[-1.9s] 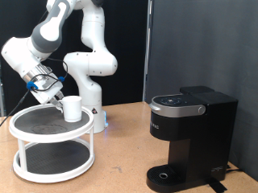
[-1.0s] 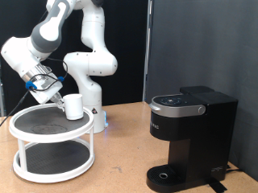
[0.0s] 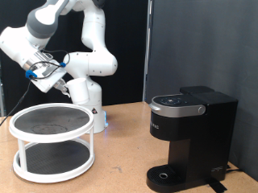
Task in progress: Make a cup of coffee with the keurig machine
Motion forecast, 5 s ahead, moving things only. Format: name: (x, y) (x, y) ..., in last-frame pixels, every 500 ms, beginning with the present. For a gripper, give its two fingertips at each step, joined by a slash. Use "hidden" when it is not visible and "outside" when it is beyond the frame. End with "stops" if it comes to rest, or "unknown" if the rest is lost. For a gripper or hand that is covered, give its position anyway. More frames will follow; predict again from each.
white mug: (78, 92) (94, 97) (107, 100) (112, 103) (120, 117) (129, 132) (137, 142) (146, 148) (156, 153) (158, 158) (159, 161)
gripper: (67, 90)/(67, 91) (83, 96)/(83, 96) (100, 98)/(100, 98) (101, 99)/(101, 99) (107, 113)/(107, 113) (118, 127)/(118, 127) (126, 137)/(126, 137) (135, 142)/(135, 142) (144, 147)/(144, 147) (147, 152)/(147, 152) (147, 155)/(147, 155)

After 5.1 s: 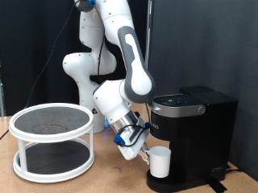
gripper: (147, 156)/(147, 156) (149, 155)/(149, 156) (150, 149)/(147, 158) (142, 137)/(141, 148) (134, 133)/(133, 145) (133, 116)/(131, 128) (136, 105)/(137, 115) (140, 84)/(143, 91) (141, 68)/(143, 74) (146, 66)/(151, 67) (153, 68)/(162, 66)

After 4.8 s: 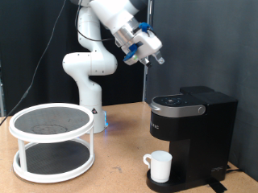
gripper: (151, 67)/(160, 64) (162, 61)/(171, 58) (188, 38)/(193, 38) (180, 58)/(189, 53) (170, 73)/(182, 66) (159, 81)/(175, 76) (149, 81)/(168, 83) (160, 74)/(176, 75) (164, 69)/(181, 70) (167, 68)/(185, 67) (166, 71)/(182, 73)

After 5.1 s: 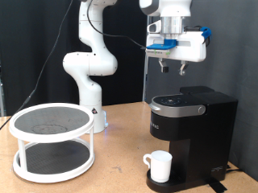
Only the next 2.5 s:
gripper: (167, 73)/(179, 75) (168, 82)/(170, 82) (167, 89)/(167, 89) (165, 97)/(165, 97) (166, 99)/(166, 99) (169, 99)/(169, 99)

